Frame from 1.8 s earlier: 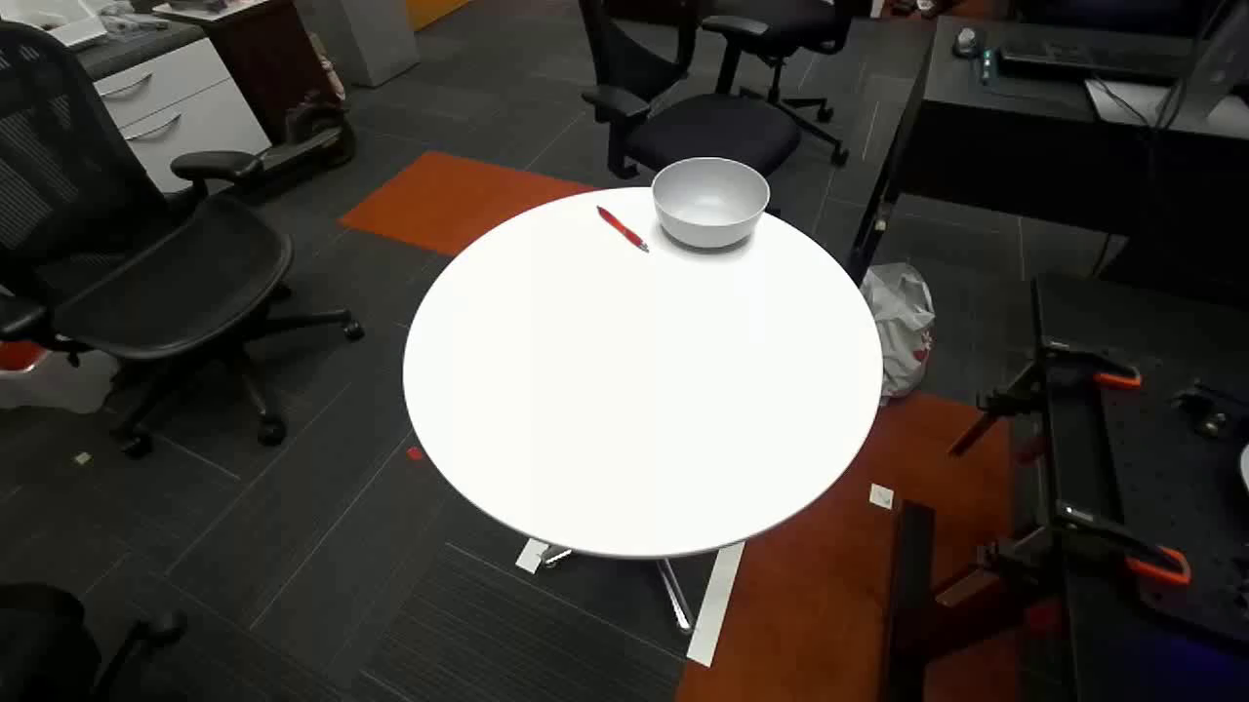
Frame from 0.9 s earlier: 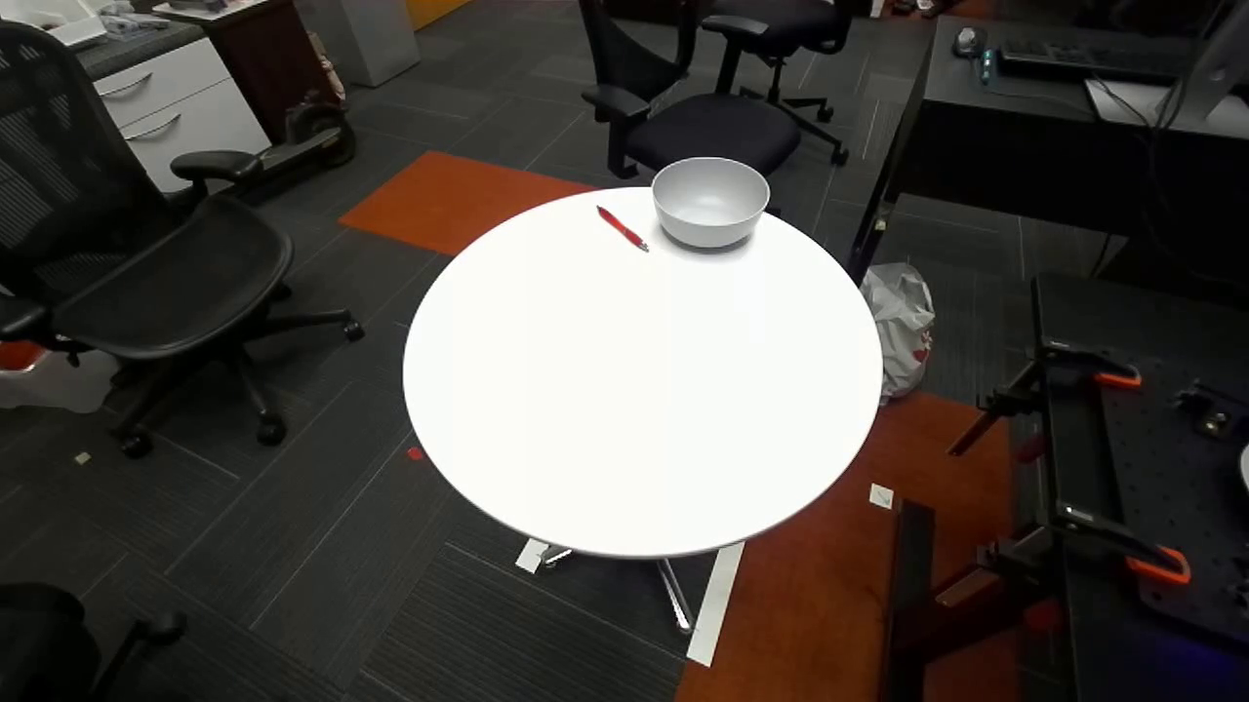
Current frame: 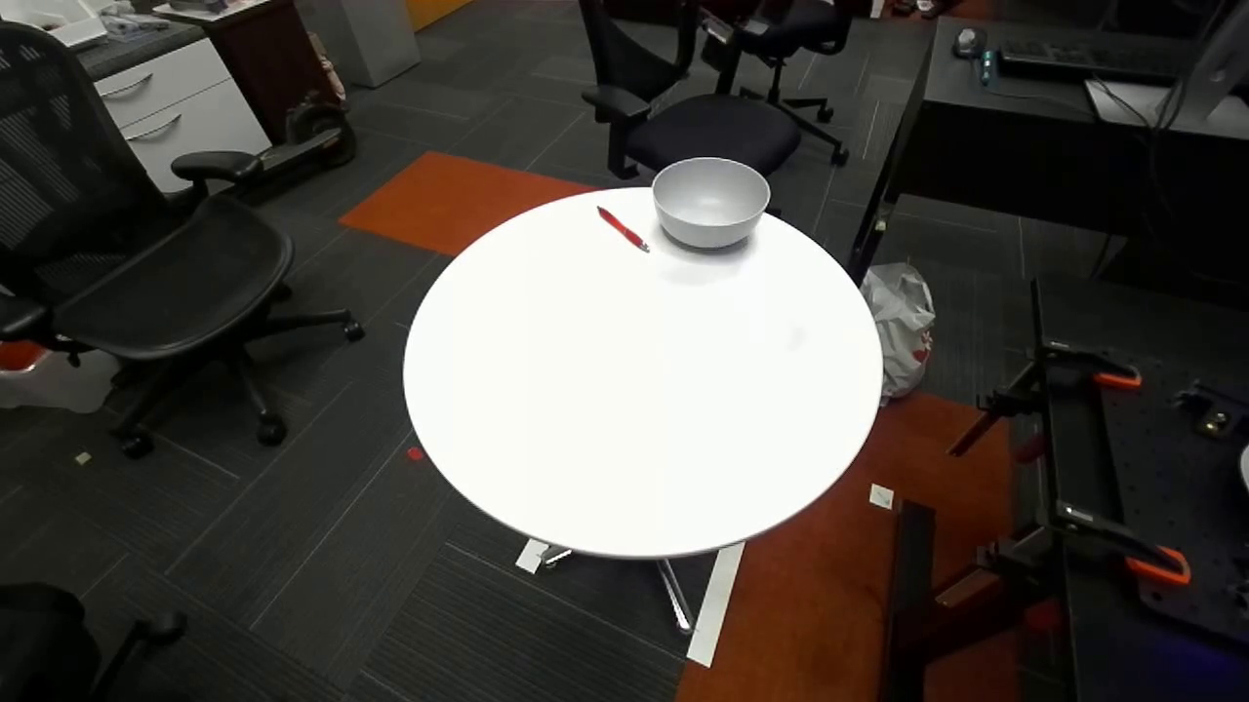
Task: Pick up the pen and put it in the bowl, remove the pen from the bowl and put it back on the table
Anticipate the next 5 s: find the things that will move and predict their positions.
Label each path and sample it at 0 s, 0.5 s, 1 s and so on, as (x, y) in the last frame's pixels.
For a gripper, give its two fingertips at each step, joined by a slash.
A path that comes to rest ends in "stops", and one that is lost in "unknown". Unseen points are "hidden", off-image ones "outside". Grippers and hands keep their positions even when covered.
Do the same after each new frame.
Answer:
gripper: (770, 14)/(717, 57) (698, 48)/(643, 81) (675, 78)/(621, 106) (673, 78)/(618, 106) (663, 114)/(612, 141) (646, 141)/(599, 169) (638, 157)/(598, 188) (632, 175)/(596, 206) (634, 192)/(600, 224) (636, 205)/(604, 238) (630, 220)/(611, 240)

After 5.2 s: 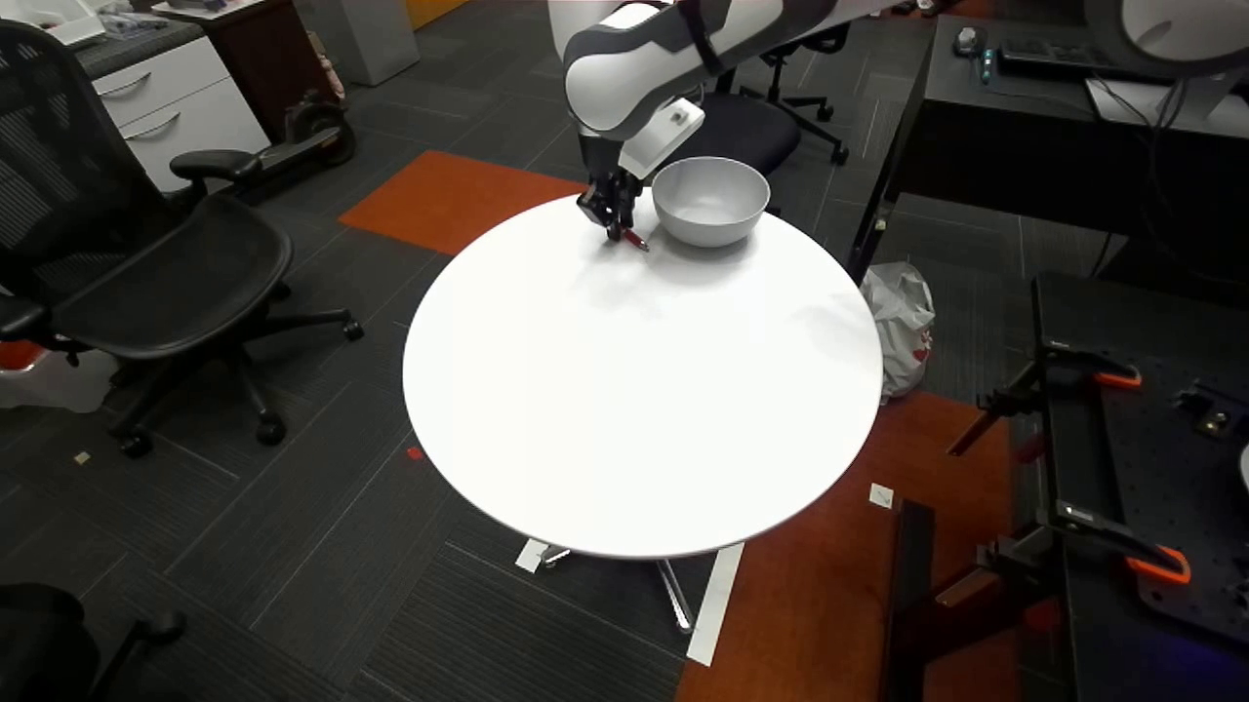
red pen: (623, 228) (624, 196) (625, 164) (633, 142) (667, 158) (700, 174) (703, 213) stops
gripper: (627, 225)/(615, 238) (619, 226)/(615, 230) (605, 184)/(600, 188) (637, 129)/(631, 133) (685, 130)/(679, 134) (719, 173)/(713, 177) (730, 177)/(710, 188) (741, 163)/(698, 188) (735, 162)/(691, 187) (728, 173)/(685, 198) (722, 185)/(681, 209)

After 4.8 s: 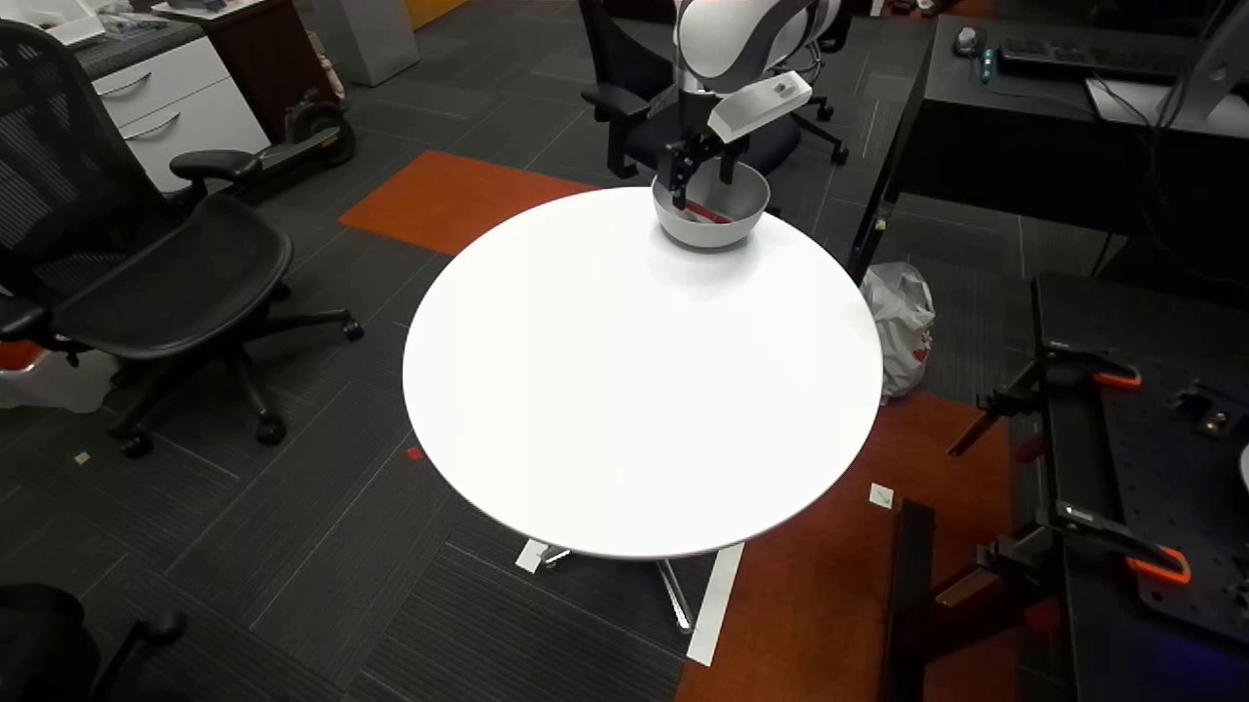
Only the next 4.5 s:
red pen: (706, 211) (706, 211) (706, 211) (706, 201) (706, 170) (716, 174) (736, 215) (734, 264) (730, 306) (723, 319)
gripper: (724, 181)/(682, 205) (715, 196)/(683, 214) (700, 205)/(692, 210) (692, 192)/(685, 196) (683, 156)/(676, 161) (681, 152)/(673, 157) (702, 195)/(695, 202) (697, 244)/(691, 251) (701, 288)/(694, 295) (698, 267)/(674, 293)

